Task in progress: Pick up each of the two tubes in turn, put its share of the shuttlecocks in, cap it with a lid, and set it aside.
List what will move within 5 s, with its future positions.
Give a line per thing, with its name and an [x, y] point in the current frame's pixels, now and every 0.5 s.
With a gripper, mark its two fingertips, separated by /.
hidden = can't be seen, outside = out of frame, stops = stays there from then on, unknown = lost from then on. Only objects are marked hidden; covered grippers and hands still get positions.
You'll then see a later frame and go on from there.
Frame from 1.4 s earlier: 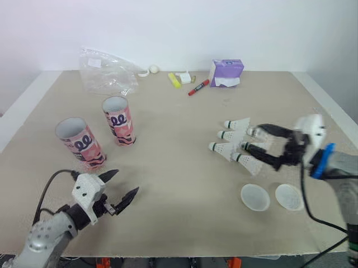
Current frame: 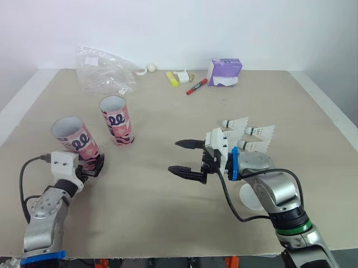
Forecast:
pink shuttlecock tube: [78, 142] [83, 144] [88, 146] [93, 148] [159, 161] [185, 163] [190, 161] [192, 159] [193, 159] stops
white shuttlecock: hidden hidden hidden hidden [247, 160] [249, 161] [249, 161] [249, 161] [254, 161] [258, 161] [254, 157]
left gripper: [78, 152]/[103, 154] [82, 152]/[107, 157] [87, 152]/[110, 160] [91, 152]/[114, 162] [149, 168]/[159, 185] [170, 167]/[174, 184] [174, 165]/[177, 181] [176, 164]/[179, 180] stops
right gripper: [175, 143]/[168, 168] [177, 144]/[170, 170] [179, 145]/[172, 171] [181, 146]/[173, 173] [204, 157]/[194, 186] [216, 163]/[204, 190] [243, 165]/[226, 185] [274, 167]/[253, 179] [270, 167]/[254, 174] [266, 167]/[255, 170] [259, 163]/[251, 164]

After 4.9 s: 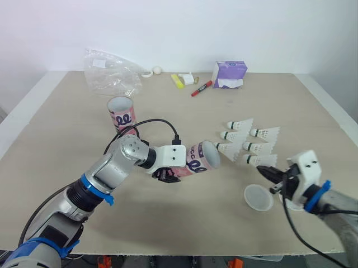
white shuttlecock: [261, 161] [235, 149] hidden hidden hidden hidden hidden hidden hidden hidden hidden
white shuttlecock: [228, 150] [230, 150] [234, 151] [230, 151] [231, 151] [233, 147] [241, 143] [229, 157] [222, 154] hidden hidden
right gripper: [263, 166]/[256, 166] [244, 150]/[232, 161] [223, 138]/[216, 169] [248, 153]/[229, 164] [238, 152]/[222, 156] [227, 149]/[223, 149] [245, 147]/[233, 151] [232, 163]/[223, 169] [231, 151]/[221, 165] [255, 138]/[241, 162] [278, 152]/[258, 161]

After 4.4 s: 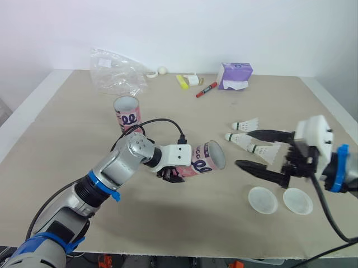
white shuttlecock: [265, 151] [262, 151] [264, 150] [265, 149] [274, 146] [248, 146] [222, 153] [215, 155] [214, 156] hidden hidden
right gripper: [246, 133]/[234, 162] [279, 152]/[260, 162] [273, 151]/[253, 158] [266, 152]/[257, 155] [271, 150]/[267, 151] [254, 150]/[244, 155] [230, 150]/[228, 169] [220, 148]/[220, 160] [210, 150]/[210, 153] [198, 153]/[199, 156] [198, 152]/[199, 156]

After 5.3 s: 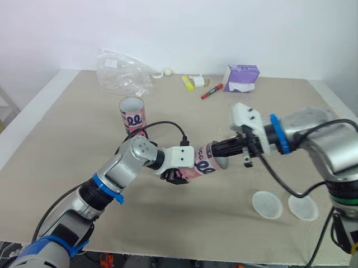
pink shuttlecock tube: [203, 160] [203, 158] [204, 156] [205, 159] [207, 162] [209, 165] stops
white shuttlecock: hidden hidden [206, 150] [208, 153] [209, 156] [211, 159] [210, 157] [211, 157] hidden hidden hidden
round white plastic lid: [267, 204] [270, 207] [273, 209] [273, 209] [273, 208] [273, 208] [265, 185] [232, 157] [218, 149] [216, 149] [215, 149]
left gripper: [186, 166]/[189, 183] [194, 165]/[199, 182] [202, 163]/[209, 181] [204, 166]/[211, 184] [206, 168]/[212, 187] [208, 171]/[214, 190] stops
right gripper: [208, 148]/[209, 152] [231, 155]/[231, 159] [255, 162]/[253, 165] [260, 173]/[258, 178] [266, 183]/[263, 190] [272, 194]/[267, 203] [264, 171]/[262, 174] [228, 140]/[226, 144] [214, 133]/[213, 138] [212, 134]/[210, 139] [211, 134]/[210, 143]

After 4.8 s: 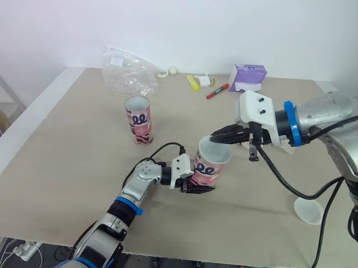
pink shuttlecock tube: [210, 164] [210, 163] [211, 162] [210, 162] [210, 162] [209, 164] [207, 166] [203, 165] [201, 164] [193, 162] [193, 161]
round white plastic lid: [215, 149] [215, 150] [215, 149] [214, 149] [214, 149] [213, 151] [211, 153] [207, 152] [204, 151] [195, 150] [195, 149]
left gripper: [209, 170]/[215, 189] [209, 170]/[215, 189] [209, 170]/[215, 189] [209, 169]/[215, 188] [209, 169]/[215, 187] [208, 167]/[214, 191] [202, 164]/[207, 194] [191, 162]/[192, 190] [176, 161]/[180, 189] [172, 167]/[176, 195] [173, 168]/[176, 196]
right gripper: [211, 135]/[209, 140] [211, 132]/[210, 149] [216, 131]/[215, 135] [215, 134]/[214, 137] [214, 137]/[212, 140] [227, 150]/[223, 161] [232, 165]/[224, 184] [211, 169]/[202, 190] [199, 167]/[185, 186] [189, 166]/[174, 183] [189, 165]/[175, 180]

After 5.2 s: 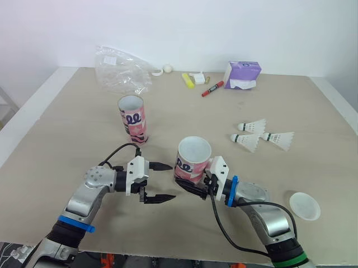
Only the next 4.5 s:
pink shuttlecock tube: [192, 161] [257, 155] [340, 163] [356, 177] [356, 180] stops
round white plastic lid: [195, 149] [270, 141] hidden hidden hidden hidden hidden hidden hidden hidden
left gripper: [173, 168]/[176, 196] [176, 166]/[180, 193] [179, 166]/[183, 194] [180, 168]/[184, 196] [180, 166]/[184, 193] [165, 153]/[176, 175] [129, 144]/[150, 152] [116, 135]/[139, 139] [124, 130]/[146, 134] [128, 127]/[148, 131]
right gripper: [189, 164]/[175, 179] [247, 159]/[229, 169] [333, 161]/[314, 167] [356, 172]/[336, 177] [357, 179]/[327, 185] [283, 159]/[260, 174] [225, 145]/[213, 167] [219, 146]/[209, 168] stops

